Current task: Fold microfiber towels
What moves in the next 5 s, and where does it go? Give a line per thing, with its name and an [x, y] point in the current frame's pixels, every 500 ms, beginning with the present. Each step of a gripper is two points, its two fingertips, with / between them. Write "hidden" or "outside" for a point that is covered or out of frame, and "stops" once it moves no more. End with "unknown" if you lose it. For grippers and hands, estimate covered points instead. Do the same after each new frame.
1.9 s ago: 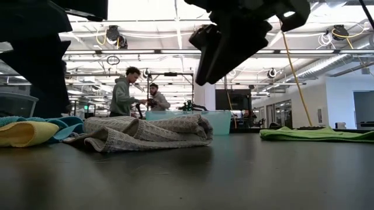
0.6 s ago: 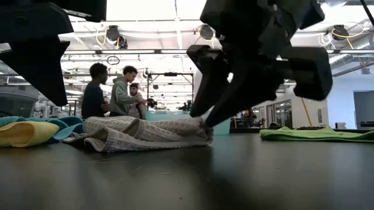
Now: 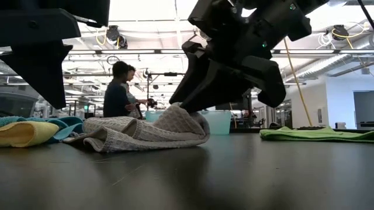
gray waffle towel: [148, 131] [145, 126] [129, 114] [100, 112] [83, 120] [80, 124] [79, 126] [78, 127] stops
robot's left gripper: [62, 107]/[62, 107] [62, 107]/[62, 107] [62, 107]/[62, 107] [60, 106]/[60, 106] [54, 64]/[54, 64] [58, 64]/[58, 64] [79, 97]/[79, 97] [75, 140]/[75, 140] [70, 149]/[70, 149] [61, 150]/[61, 150] [62, 149]/[62, 149]
robot's right gripper: [179, 111]/[173, 105] [179, 109]/[175, 106] [145, 57]/[145, 57] [111, 59]/[111, 59] [79, 85]/[79, 85] [74, 69]/[79, 72] [132, 38]/[130, 44] [159, 65]/[156, 69] [133, 48]/[128, 60] [148, 95]/[150, 106] [126, 111]/[132, 127]

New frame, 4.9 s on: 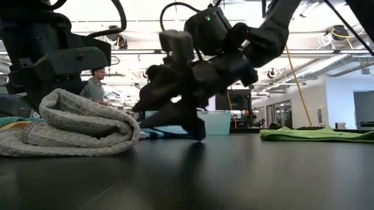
gray waffle towel: [76, 128] [76, 128] [76, 128] [81, 128] [105, 128] [115, 127] [120, 124] [124, 121] [131, 122] [151, 128] [158, 128]
robot's left gripper: [61, 150]/[61, 150] [62, 149]/[62, 149] [62, 149]/[62, 149] [63, 149]/[63, 149] [106, 143]/[106, 143] [118, 141]/[118, 141] [118, 141]/[118, 141] [119, 141]/[119, 141] [120, 141]/[120, 141] [106, 121]/[106, 121] [106, 98]/[106, 98]
robot's right gripper: [134, 111]/[140, 125] [125, 103]/[131, 122] [170, 130]/[178, 142] [165, 142]/[174, 153] [154, 128]/[161, 141] [161, 114]/[167, 131] [148, 107]/[154, 123] [143, 121]/[150, 134] [145, 126]/[145, 127] [164, 124]/[164, 125] [170, 130]/[170, 131]

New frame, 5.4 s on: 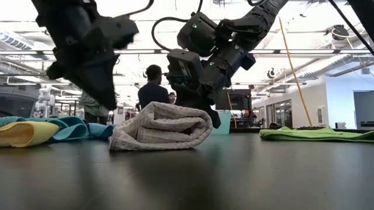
gray waffle towel: [164, 128] [163, 128] [162, 128] [162, 129] [160, 129] [154, 128] [180, 96] [195, 78] [195, 81] [196, 96] [196, 111]
robot's left gripper: [115, 111]/[116, 111] [111, 118]/[110, 118] [109, 125]/[106, 126] [127, 130]/[110, 143] [129, 140]/[121, 148] [135, 137]/[134, 138] [172, 87]/[171, 87] [187, 68]/[187, 68] [190, 67]/[190, 67] [191, 83]/[191, 83] [188, 106]/[188, 106]
robot's right gripper: [168, 129]/[168, 129] [167, 127]/[167, 128] [168, 127]/[168, 128] [168, 126]/[168, 126] [168, 124]/[168, 124] [167, 120]/[167, 120] [177, 77]/[177, 78] [192, 67]/[192, 67] [202, 65]/[202, 65] [197, 88]/[197, 88] [199, 102]/[199, 102]

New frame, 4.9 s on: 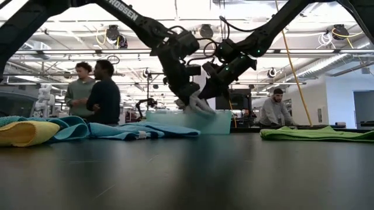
gray waffle towel: [196, 109] [194, 116] [193, 121] stops
robot's left gripper: [189, 104]/[189, 104] [186, 109]/[186, 109] [175, 112]/[180, 114] [166, 89]/[174, 90] [167, 88]/[175, 88] [159, 92]/[166, 93] [167, 92]/[174, 90] [170, 108]/[177, 107] [175, 109]/[181, 107] [172, 114]/[180, 111] [177, 119]/[184, 115]
robot's right gripper: [199, 99]/[199, 99] [200, 111]/[201, 112] [203, 114]/[206, 116] [202, 86]/[204, 89] [207, 97]/[210, 100] [207, 105]/[208, 106] [205, 104]/[205, 104] [204, 104]/[204, 104] [204, 104]/[204, 104] [204, 83]/[204, 83] [206, 77]/[206, 77]

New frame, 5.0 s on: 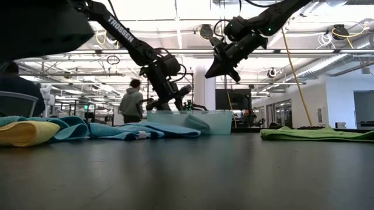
gray waffle towel: [193, 122] [195, 122] [197, 122] [198, 122] [199, 122] [199, 122] [199, 122] [200, 122] [206, 123] [210, 124] [210, 124]
translucent teal plastic bin: [189, 122] [191, 122] [193, 122] [194, 122] [195, 122] [195, 122] [195, 122] [196, 122] [202, 122] [205, 122] [205, 122]
robot's left gripper: [177, 119]/[184, 115] [177, 118]/[185, 115] [179, 120]/[186, 117] [186, 116]/[187, 116] [184, 117]/[184, 117] [184, 117]/[187, 115] [179, 118]/[186, 115] [182, 121]/[189, 118] [189, 115]/[190, 115] [191, 115]/[192, 114] [175, 89]/[176, 89]
robot's right gripper: [206, 77]/[206, 77] [208, 83]/[208, 83] [207, 82]/[207, 82] [208, 83]/[208, 83] [208, 83]/[208, 83] [208, 83]/[208, 83] [208, 82]/[208, 82] [208, 83]/[208, 83] [209, 84]/[209, 84] [210, 85]/[210, 85] [222, 89]/[222, 89]

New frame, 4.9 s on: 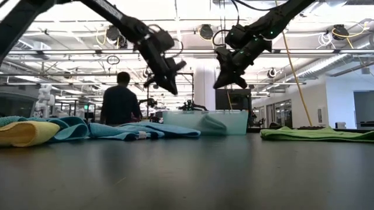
green microfiber towel: [318, 135] [318, 135] [318, 135] [318, 135] [318, 135] [318, 135] [316, 135] [292, 120] [254, 96] [247, 88] [255, 90]
robot's left gripper: [178, 94]/[178, 93] [178, 83]/[179, 82] [188, 78]/[188, 78] [192, 74]/[192, 74] [192, 75]/[193, 74] [192, 75]/[192, 74] [191, 75]/[192, 75] [192, 75]/[192, 75] [192, 75]/[193, 74] [204, 67]/[205, 66] [222, 65]/[223, 64]
robot's right gripper: [214, 87]/[214, 87] [260, 86]/[260, 86] [292, 99]/[292, 99] [291, 120]/[291, 120] [271, 116]/[272, 116] [268, 127]/[268, 126] [271, 137]/[271, 136] [264, 134]/[264, 134] [248, 75]/[248, 75] [248, 41]/[248, 41] [248, 43]/[248, 43]

